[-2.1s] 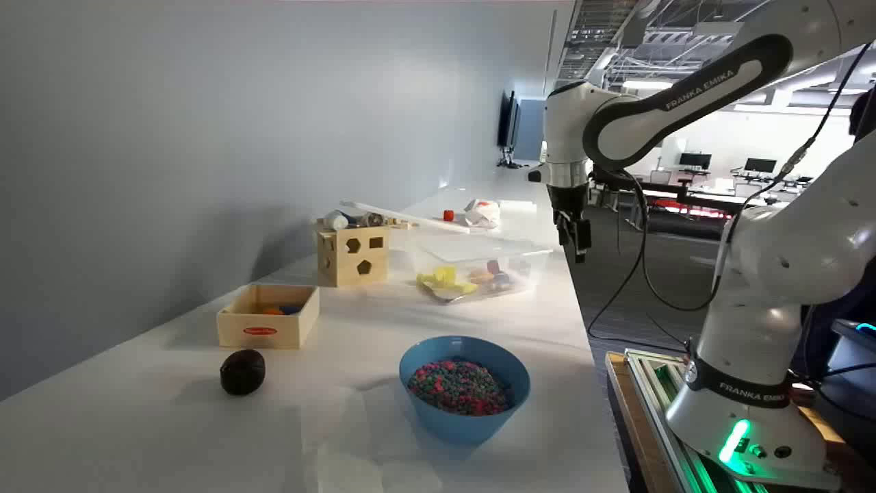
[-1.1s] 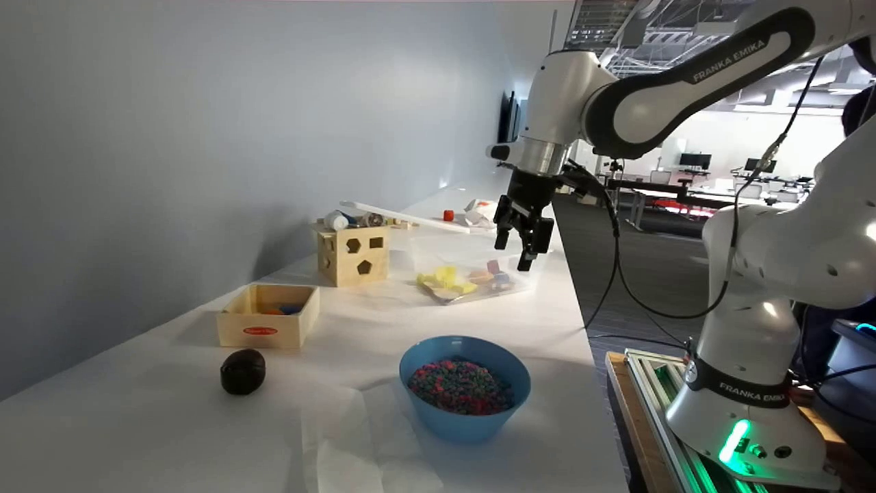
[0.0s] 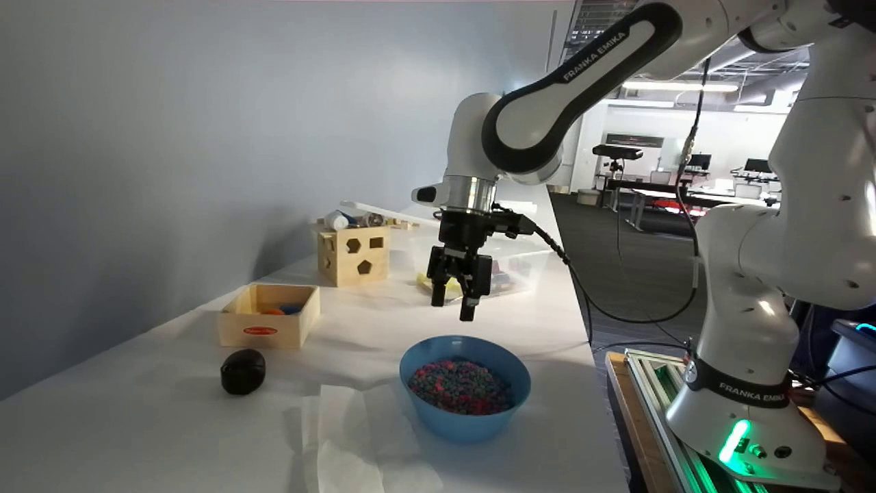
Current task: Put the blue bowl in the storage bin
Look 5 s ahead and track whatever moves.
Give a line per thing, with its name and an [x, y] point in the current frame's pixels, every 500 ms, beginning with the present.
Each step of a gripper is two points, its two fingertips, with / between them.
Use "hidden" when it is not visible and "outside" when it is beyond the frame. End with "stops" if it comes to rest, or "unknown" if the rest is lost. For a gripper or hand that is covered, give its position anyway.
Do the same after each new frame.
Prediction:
blue bowl: [464, 389] [464, 389] [464, 389] [458, 388] [456, 376] [454, 372] [453, 371] [453, 371] [453, 371] [455, 368] [467, 352]
gripper: [438, 306]/[465, 320] [434, 316]/[455, 329] [433, 348]/[442, 358] [432, 368]/[433, 370] [435, 350]/[437, 352] [448, 304]/[449, 305] [456, 305]/[459, 307] [448, 317]/[453, 320] [440, 348]/[444, 352] stops

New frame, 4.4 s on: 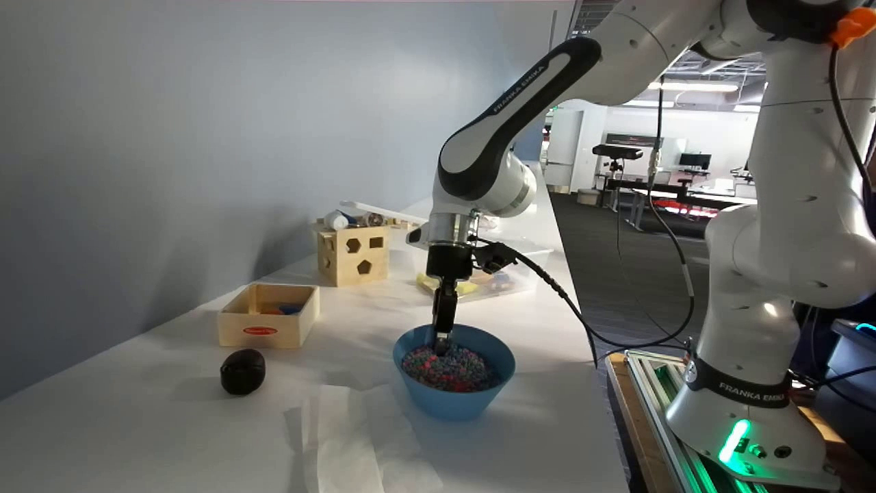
blue bowl: [453, 371] [465, 355] [477, 340] [490, 319] [506, 271] [515, 236] [514, 229] [501, 229] [487, 219] [476, 230] [475, 249]
gripper: [439, 354]/[440, 356] [439, 355]/[440, 356] [448, 339]/[450, 339] [473, 313]/[475, 312] [492, 266]/[493, 265] [511, 235]/[511, 233] [517, 234]/[516, 232] [508, 234]/[506, 232] [500, 221]/[498, 218] [491, 232]/[488, 230] [492, 250]/[489, 249]

